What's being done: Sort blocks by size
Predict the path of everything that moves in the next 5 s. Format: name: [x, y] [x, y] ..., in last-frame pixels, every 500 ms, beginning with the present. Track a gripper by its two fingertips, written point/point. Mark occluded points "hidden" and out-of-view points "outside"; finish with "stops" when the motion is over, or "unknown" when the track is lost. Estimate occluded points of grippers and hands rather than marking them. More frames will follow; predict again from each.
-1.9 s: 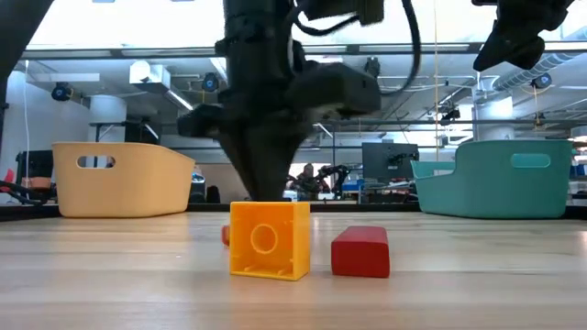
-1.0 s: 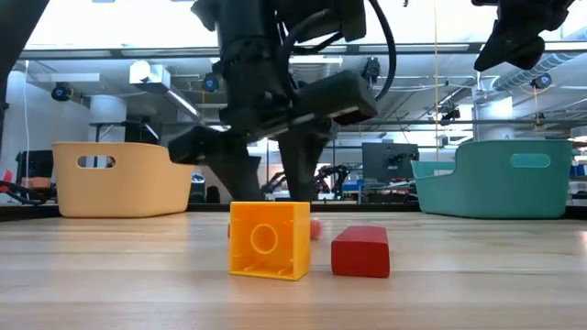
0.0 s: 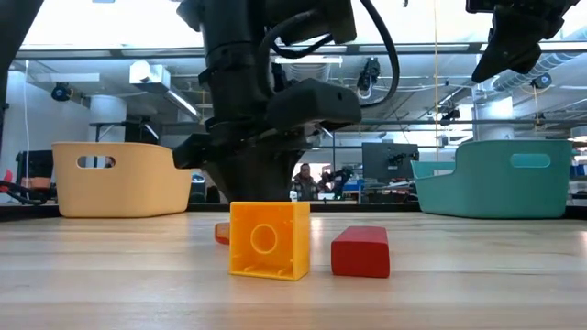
orange-red rounded block: [258, 234] [218, 190] [178, 146] [154, 120] hidden hidden hidden hidden hidden hidden hidden
long red rectangular block: [360, 251] [360, 251] [360, 251] [360, 251] [360, 251] [360, 251] [358, 251] [346, 250] [334, 249] [322, 231] [313, 144]
hollow yellow square block: [270, 240] [270, 240] [270, 240] [270, 240] [270, 240] [270, 240] [267, 240] [255, 239] [242, 238] [231, 237] [227, 237]
left gripper: [253, 237]/[271, 239] [213, 192]/[230, 196] [173, 148]/[188, 152] [158, 115]/[172, 119] [178, 99]/[196, 104] [215, 26]/[228, 14] outside outside outside outside outside
right gripper: [473, 80]/[479, 82] [458, 78]/[463, 80] [442, 76]/[448, 79] [432, 73]/[438, 77] [431, 72]/[437, 74] [397, 62]/[407, 61] [360, 98]/[374, 102] [353, 150]/[376, 157] [346, 201]/[377, 211] [338, 225]/[374, 236] [325, 138]/[352, 149]

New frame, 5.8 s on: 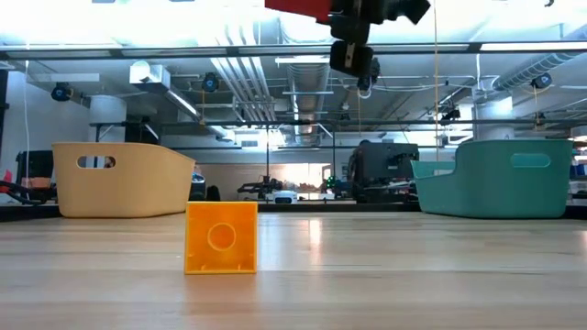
left gripper: outside outside outside outside outside [140, 111]/[161, 105] [153, 48]/[174, 42] outside outside outside outside
right gripper: [305, 0]/[317, 9] [296, 0]/[308, 6] [287, 0]/[299, 3] [280, 4]/[291, 5] [280, 21]/[288, 28] [280, 39]/[285, 51] [283, 25]/[287, 24] [267, 27]/[271, 60] [182, 99]/[216, 164] [175, 210]/[222, 211] [183, 242]/[234, 229]

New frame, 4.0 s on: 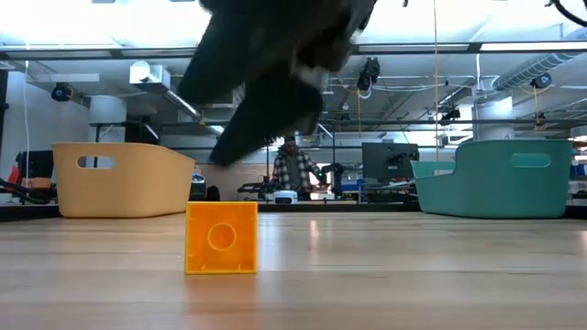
hollow yellow square block: [221, 237] [223, 237] [225, 236] [234, 231] [282, 205] [354, 169] [426, 132] [444, 170] hidden hidden hidden
right gripper: [182, 99]/[216, 164] [175, 210]/[222, 211] [183, 242]/[234, 229] [220, 245]/[252, 235] [282, 226]/[300, 214] [352, 183]/[367, 175] [423, 139]/[434, 135] [437, 147]/[451, 142] [410, 105]/[430, 115] [535, 82]/[571, 50] outside

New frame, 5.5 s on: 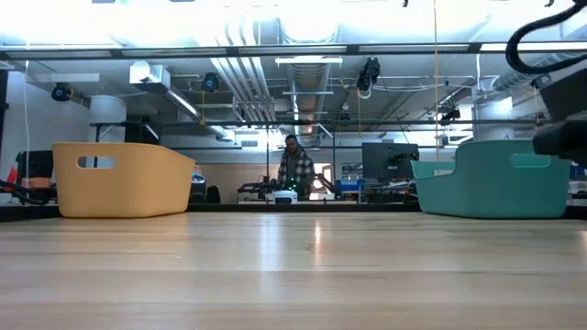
right gripper: outside outside [388, 113]/[406, 106] [424, 128]/[447, 123] [446, 96]/[473, 104] outside outside outside outside outside [369, 0]/[383, 0]

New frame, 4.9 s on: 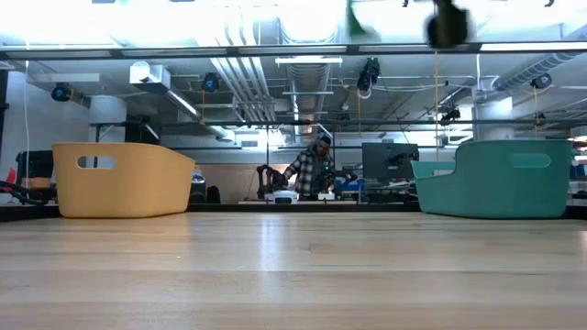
large green block: [360, 22] hidden hidden hidden [226, 6] hidden hidden hidden hidden hidden hidden
left gripper: outside outside outside outside [225, 15]/[240, 11] [203, 38]/[223, 32] [177, 67]/[201, 58] outside outside outside outside
right gripper: [369, 0]/[383, 0] [307, 0]/[319, 0] [303, 0]/[316, 0] [304, 3]/[316, 0] [311, 9]/[320, 0] [313, 20]/[321, 4] [314, 33]/[320, 10] outside outside outside outside

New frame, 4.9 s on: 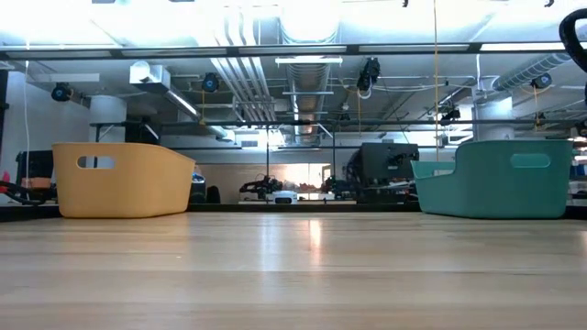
left gripper: outside outside outside outside outside outside outside outside [127, 2]/[115, 0] [130, 30]/[117, 26] [135, 78]/[121, 70]
right gripper: outside outside outside [391, 123]/[407, 125] [420, 115]/[441, 115] [352, 28]/[380, 43] [427, 23]/[445, 22] [502, 19]/[510, 0] [468, 32]/[484, 5] [452, 54]/[470, 21] [446, 80]/[464, 45]

